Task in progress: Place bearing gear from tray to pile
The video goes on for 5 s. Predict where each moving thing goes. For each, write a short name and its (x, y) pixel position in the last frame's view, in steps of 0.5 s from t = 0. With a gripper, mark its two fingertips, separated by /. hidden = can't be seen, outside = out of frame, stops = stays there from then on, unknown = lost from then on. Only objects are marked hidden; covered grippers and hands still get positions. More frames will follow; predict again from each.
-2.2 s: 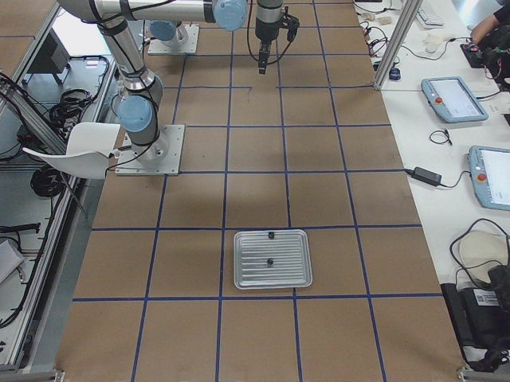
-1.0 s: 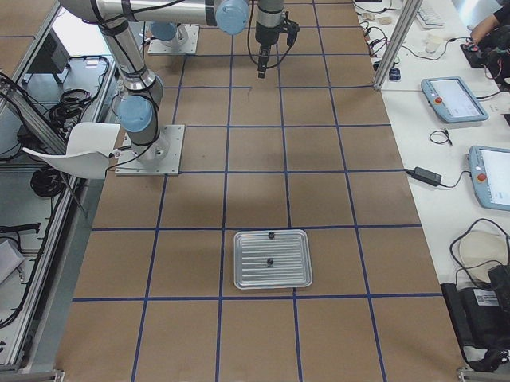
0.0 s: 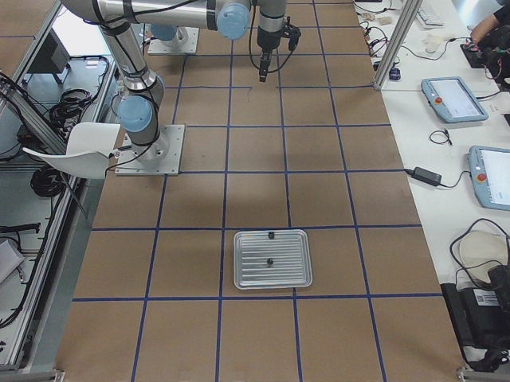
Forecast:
robot's right gripper: (265, 64)/(262, 80) (268, 89)/(271, 108) (268, 145)/(284, 165) (264, 200)/(285, 216) (260, 229)/(284, 238) (262, 240)/(286, 246) (262, 236)/(285, 242) (263, 235)/(282, 240) (269, 238)/(275, 239) (268, 240)/(274, 241) (275, 225)/(282, 226)

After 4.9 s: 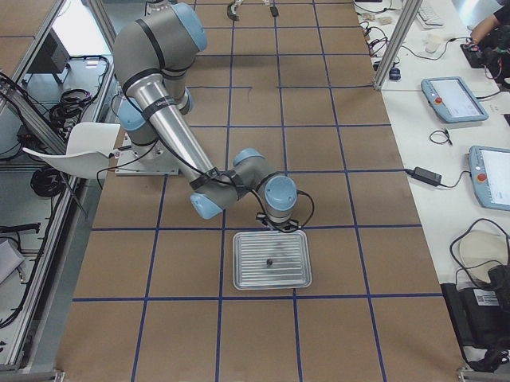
robot's left gripper: outside outside outside outside outside outside outside/(269, 8) (270, 38)/(272, 49) (267, 62)/(269, 74) (267, 69)/(269, 82) (265, 73)/(266, 84)
robot's right gripper: (273, 230)/(279, 231) (298, 168)/(304, 170) (295, 100)/(300, 101) (276, 83)/(280, 83) (263, 76)/(268, 77) (259, 74)/(275, 78) (285, 99)/(297, 110) (293, 149)/(296, 168) (282, 195)/(277, 217) (281, 227)/(276, 251) (277, 242)/(274, 266)

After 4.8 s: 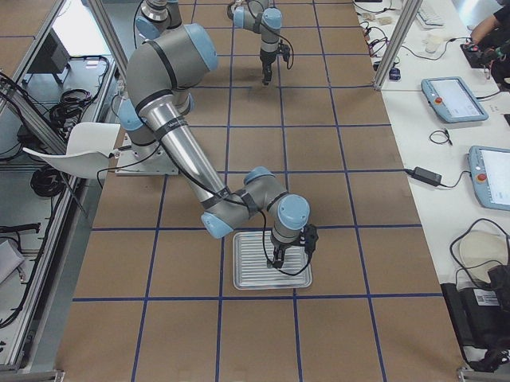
small black bearing gear: (265, 82) (267, 76) (269, 70) (270, 60) (269, 39) (267, 18) (266, 9) (267, 12) stops
robot's left gripper: (266, 72)/(268, 83) (265, 74)/(266, 84) (266, 77)/(266, 80) (273, 56)/(273, 59) (275, 17)/(274, 20) (268, 6)/(268, 8) (267, 9)/(267, 11) (268, 3)/(267, 8) (274, 0)/(275, 6) (278, 10)/(279, 18) (276, 19)/(278, 26)
robot's right gripper: (280, 237)/(276, 262) (275, 247)/(271, 271) (272, 253)/(269, 273) (270, 259)/(268, 271) (270, 260)/(268, 270) (269, 261)/(268, 267) (274, 240)/(273, 246) (294, 169)/(293, 174) (289, 106)/(286, 110) (271, 75)/(269, 78) (261, 74)/(259, 77)

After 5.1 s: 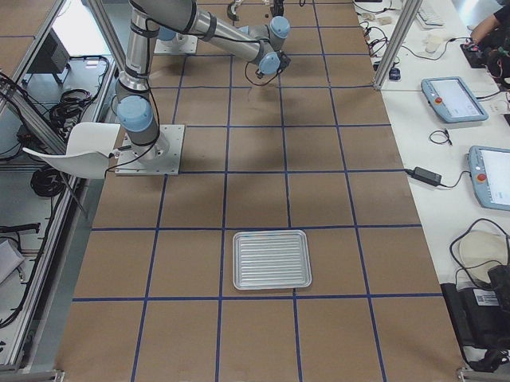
robot's left gripper: (276, 20)/(278, 28) (274, 25)/(276, 33) (269, 40)/(271, 48) (264, 64)/(266, 74) (264, 73)/(265, 83) (263, 75)/(264, 84) (263, 78)/(264, 82) (271, 54)/(271, 57) (273, 15)/(273, 18) stops
robot's right gripper: (261, 75)/(258, 78) (270, 75)/(264, 83) (291, 81)/(281, 95) (296, 89)/(288, 105) (293, 77)/(286, 93) (287, 74)/(282, 90) (281, 64)/(279, 80) (280, 61)/(278, 77) stops

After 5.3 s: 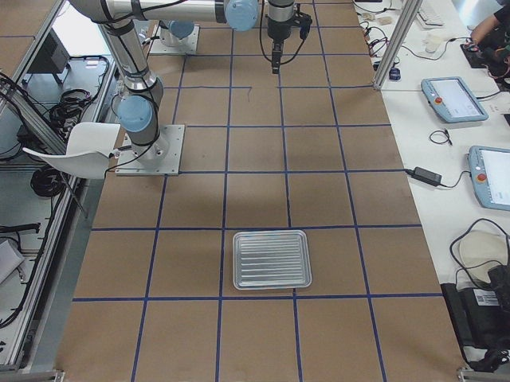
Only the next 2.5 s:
robot's left gripper: (272, 14)/(271, 17) (270, 15)/(270, 17) (271, 12)/(271, 17) (274, 3)/(274, 9) outside/(279, 3) outside
robot's right gripper: (278, 57)/(275, 73) (269, 56)/(266, 72) stops

